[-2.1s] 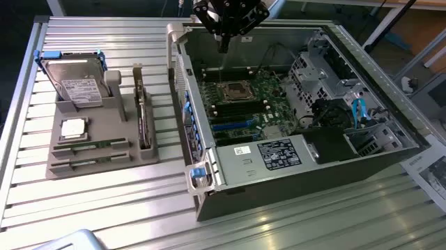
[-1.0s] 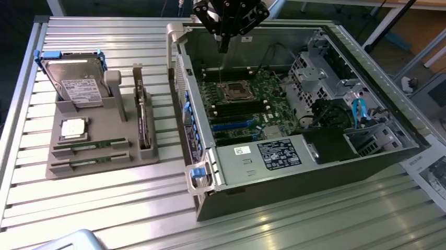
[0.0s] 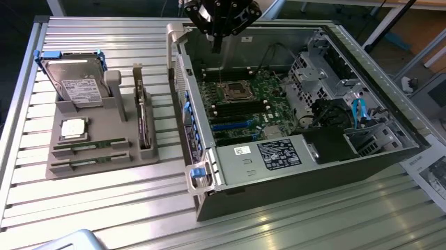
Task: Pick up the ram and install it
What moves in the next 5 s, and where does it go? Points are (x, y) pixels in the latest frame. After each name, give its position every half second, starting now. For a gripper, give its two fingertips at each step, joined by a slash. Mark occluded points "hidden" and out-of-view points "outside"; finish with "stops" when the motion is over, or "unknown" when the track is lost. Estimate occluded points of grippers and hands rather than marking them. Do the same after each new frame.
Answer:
black two-finger gripper: (214, 53)/(218, 53) (209, 53)/(213, 53) (205, 53)/(209, 53) (200, 53)/(204, 53) (196, 53)/(200, 53) (191, 54)/(196, 54) (186, 54)/(191, 54) (180, 54)/(185, 54) (174, 54)/(179, 54) (169, 54)/(174, 54) (164, 55)/(169, 55)

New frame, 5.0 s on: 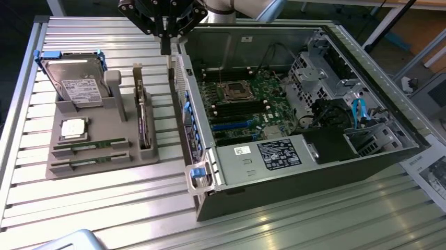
black two-finger gripper: (164, 55)/(169, 55) (158, 55)/(163, 55) (153, 56)/(158, 56) (146, 56)/(151, 56) (138, 56)/(143, 56) (131, 56)/(136, 56) (124, 57)/(129, 57) (115, 57)/(120, 57) (105, 58)/(110, 58) (96, 58)/(101, 58) (88, 58)/(93, 58)

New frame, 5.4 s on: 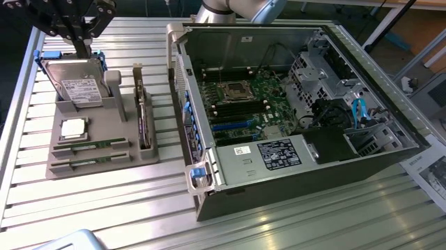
black two-finger gripper: (81, 58)/(86, 58) (73, 59)/(79, 59) (71, 59)/(77, 59) (71, 59)/(77, 59) (71, 62)/(76, 62) (70, 65)/(76, 65) (70, 68)/(76, 68) (69, 73)/(75, 73) (69, 77)/(75, 77) (68, 80)/(74, 80) (68, 83)/(74, 83)

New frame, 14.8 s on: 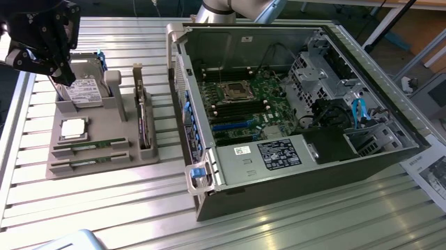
black two-finger gripper: (68, 85)/(71, 81) (67, 85)/(70, 81) (67, 85)/(69, 81) (66, 85)/(68, 81) (65, 85)/(67, 81) (64, 86)/(66, 81) (64, 86)/(66, 81) (64, 86)/(66, 81) (65, 88)/(66, 83) (66, 91)/(68, 86) (68, 95)/(69, 90)

